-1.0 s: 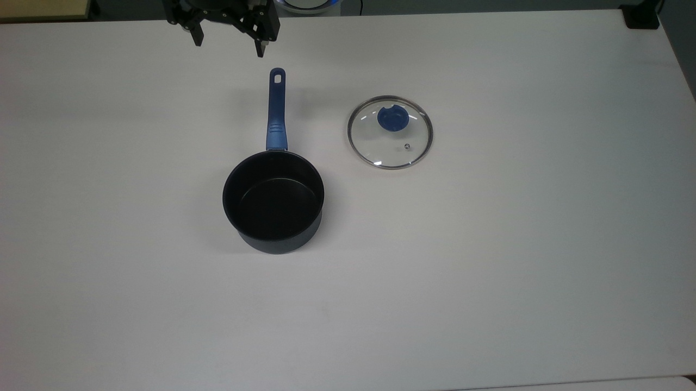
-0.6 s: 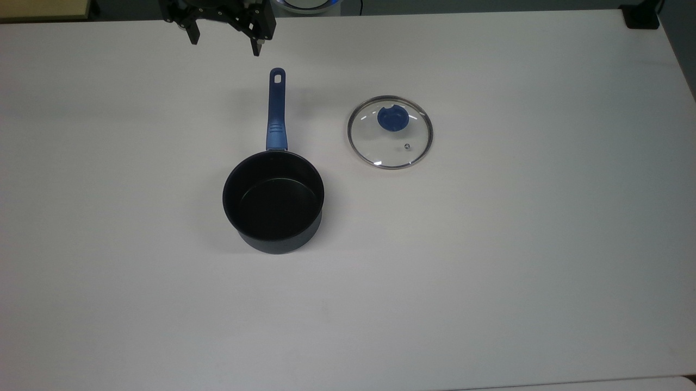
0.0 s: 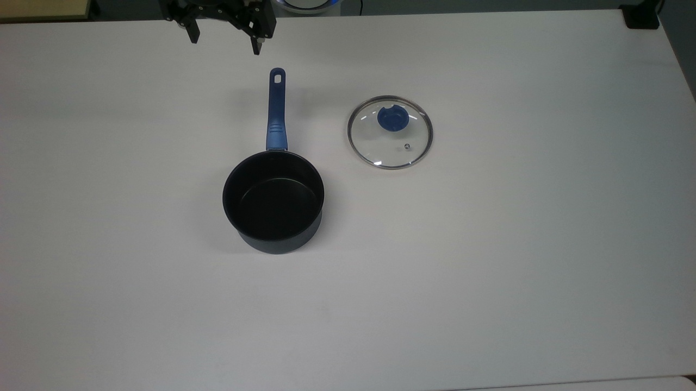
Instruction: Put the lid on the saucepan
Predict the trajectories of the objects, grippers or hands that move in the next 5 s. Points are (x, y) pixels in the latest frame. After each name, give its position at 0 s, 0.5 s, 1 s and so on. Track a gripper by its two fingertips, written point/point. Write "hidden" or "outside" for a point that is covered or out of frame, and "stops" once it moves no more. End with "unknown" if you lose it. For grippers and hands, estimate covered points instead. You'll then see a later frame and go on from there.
glass lid with blue knob: (390, 131) (390, 131) (390, 131) (390, 131) (390, 131) (392, 131) (392, 125) (370, 119) (318, 138) (280, 169) (269, 184)
gripper: (200, 40)/(256, 50) (246, 63)/(302, 67) (331, 93)/(383, 91) (371, 107)/(417, 103) (375, 116)/(420, 112) (383, 122)/(413, 119) (382, 117)/(412, 114) (363, 105)/(398, 104) (281, 126)/(317, 130) (244, 160)/(279, 166) (253, 167)/(288, 174)

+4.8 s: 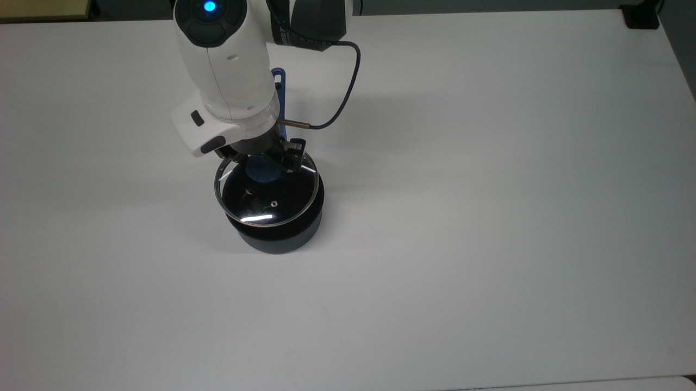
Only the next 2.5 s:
glass lid with blue knob: (266, 182) (272, 186) (274, 190) stops
gripper: (249, 166)/(284, 173) (255, 170)/(290, 176) (258, 175)/(293, 182) (259, 177)/(293, 185) (250, 174)/(300, 185) (238, 143)/(291, 155)

